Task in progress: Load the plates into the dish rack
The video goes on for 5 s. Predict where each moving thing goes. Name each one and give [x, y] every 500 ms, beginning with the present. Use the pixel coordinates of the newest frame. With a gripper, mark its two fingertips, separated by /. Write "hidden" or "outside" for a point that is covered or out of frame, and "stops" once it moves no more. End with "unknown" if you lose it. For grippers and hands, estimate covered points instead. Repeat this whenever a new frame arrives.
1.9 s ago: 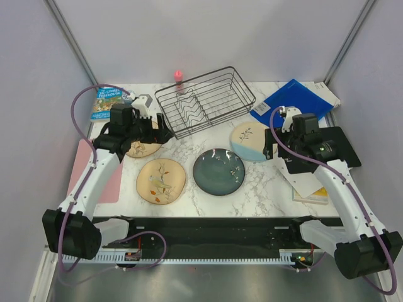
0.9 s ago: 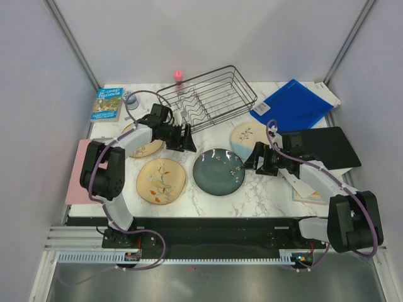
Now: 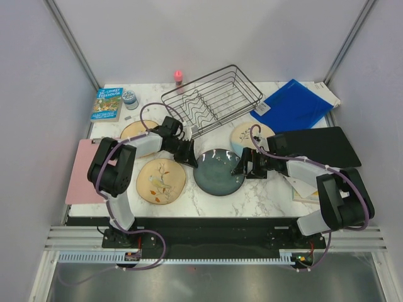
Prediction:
black wire dish rack: [212, 102] [212, 103] [212, 103] [212, 103] [212, 103] [212, 103] [209, 101] [206, 99] stops
dark teal plate: [219, 172] [216, 183] [214, 182] [213, 180] [215, 157] [209, 114] [193, 89] [183, 78] [189, 70] [195, 71] [199, 69]
robot's left gripper: [197, 167]/[197, 167] [195, 171]/[195, 171] [197, 165]/[197, 165] [197, 161]/[197, 161] [188, 150]/[193, 154] [153, 126]/[167, 133] [149, 129]/[163, 132] [152, 135]/[165, 137] [156, 130]/[170, 134] [179, 107]/[190, 119] [183, 110]/[192, 123]
robot's right gripper: [232, 174]/[246, 177] [232, 176]/[244, 177] [225, 184]/[232, 181] [226, 182]/[227, 181] [231, 166]/[231, 166] [231, 101]/[232, 100] [205, 89]/[205, 89] [202, 65]/[202, 64] [203, 71]/[203, 71] [212, 69]/[212, 68] [215, 62]/[216, 61]

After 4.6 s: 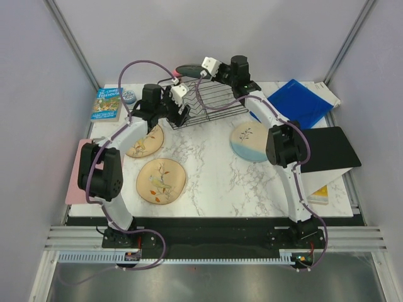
black wire dish rack: [205, 98] [205, 101] [205, 104] [206, 108] stops
dark teal plate: [196, 71] [199, 68] [203, 65] [202, 68] [199, 70] [192, 79] [189, 89] [189, 95] [187, 100] [189, 100] [189, 97]
robot's left gripper: [179, 105]/[190, 117] [184, 111]/[192, 123] [191, 127]/[191, 127] [190, 137]/[190, 137] [186, 125]/[190, 138] [145, 99]/[159, 107] [140, 103]/[154, 108] [141, 104]/[155, 109] [143, 108]/[156, 113] [140, 109]/[157, 115] [135, 119]/[154, 123]
robot's right gripper: [213, 68]/[213, 67] [215, 62]/[216, 62] [220, 61]/[220, 61] [219, 65]/[219, 65] [219, 66]/[219, 65] [208, 73]/[208, 72] [204, 81]/[204, 80] [204, 85]/[204, 85] [200, 91]/[200, 91] [199, 89]/[202, 73] [203, 79]/[209, 62]

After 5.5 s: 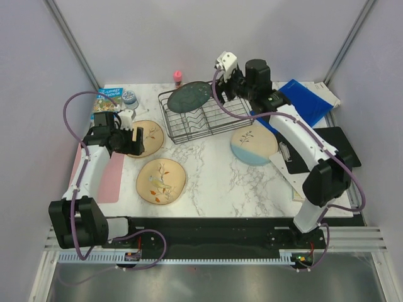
beige bird plate: [161, 181] [164, 182] [170, 184] [174, 186] [176, 187] [178, 187] [188, 181] [185, 128] [185, 100] [187, 93] [186, 96]
robot's left gripper: [127, 146]/[144, 149] [133, 171]/[148, 175] [142, 180]/[149, 182] [157, 178]/[157, 178] [162, 166]/[162, 166] [167, 167]/[167, 167] [162, 157]/[166, 164] [137, 142]/[153, 153] [136, 142]/[152, 147] [135, 138]/[151, 143] [135, 138]/[152, 143]
robot's right gripper: [209, 93]/[221, 78] [213, 146]/[223, 141] [209, 154]/[218, 151] [202, 175]/[209, 173] [191, 185]/[195, 179] [185, 180]/[187, 177] [193, 173]/[194, 173] [190, 105]/[190, 104] [192, 88]/[192, 87] [193, 81]/[193, 80] [190, 85]/[190, 84]

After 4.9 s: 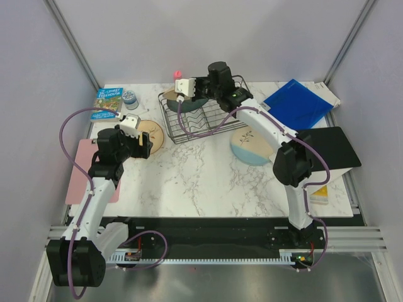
beige bird plate: [142, 139] [142, 139] [142, 139] [142, 139] [142, 139] [142, 139] [142, 139] [144, 155] [159, 168] [179, 171] [181, 171]
robot's left gripper: [135, 138]/[152, 143] [136, 140]/[152, 144] [137, 141]/[153, 145] [137, 141]/[153, 144] [133, 141]/[150, 146] [143, 145]/[151, 149] [147, 152]/[154, 156] [159, 164]/[164, 169] [178, 174]/[180, 180] [196, 171]/[199, 177] [156, 164]/[162, 168]
robot's right gripper: [191, 83]/[191, 82] [191, 88]/[191, 87] [192, 90]/[192, 89] [192, 91]/[191, 81] [199, 84]/[200, 69] [206, 89]/[215, 72] [209, 113]/[218, 97] [212, 124]/[221, 110] [220, 135]/[229, 121] [233, 135]/[245, 125] [218, 158]/[226, 154]

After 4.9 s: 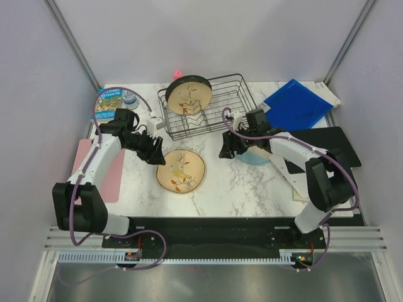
beige bird plate: [181, 171] [181, 171] [184, 172] [184, 173] [184, 173] [183, 168] [190, 105] [193, 98] [192, 99] [192, 102] [194, 105]
robot's left gripper: [159, 158]/[165, 163] [152, 167]/[159, 168] [165, 169]/[167, 170] [167, 172]/[167, 172] [169, 161]/[169, 161] [166, 155]/[169, 157] [141, 141]/[158, 154] [132, 139]/[151, 146] [134, 143]/[153, 150] stops
robot's right gripper: [220, 156]/[228, 150] [210, 162]/[218, 159] [203, 163]/[209, 161] [198, 171]/[202, 167] [198, 174]/[199, 172] [195, 164]/[196, 164] [203, 96]/[204, 95] [205, 88]/[206, 86] [202, 84]/[202, 83] [202, 89]/[202, 88] [202, 98]/[201, 93]

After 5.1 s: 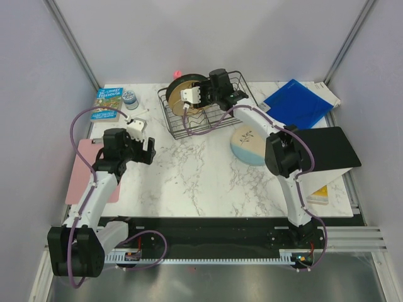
cream and light blue plate: [254, 145] [254, 145] [254, 145] [254, 145] [254, 145] [235, 155] [206, 170] [205, 171] [206, 171] [207, 172] [205, 178]
robot's left gripper: [136, 145]/[154, 151] [150, 141]/[167, 149] [198, 164]/[211, 172] [203, 162]/[212, 167] [162, 159]/[176, 157] [156, 163]/[173, 159] [159, 177]/[175, 170] [172, 172]/[184, 167] [182, 172]/[186, 170] [183, 174]/[183, 174] [182, 175]/[182, 175]
robot's right gripper: [200, 96]/[199, 85] [213, 90]/[219, 72] [262, 93]/[276, 84] [256, 141]/[256, 140] [235, 152]/[235, 151] [213, 166]/[213, 165] [186, 184]/[186, 179] [220, 144]/[226, 140] [226, 162]/[231, 161] [222, 166]/[225, 166] [232, 161]/[236, 160]

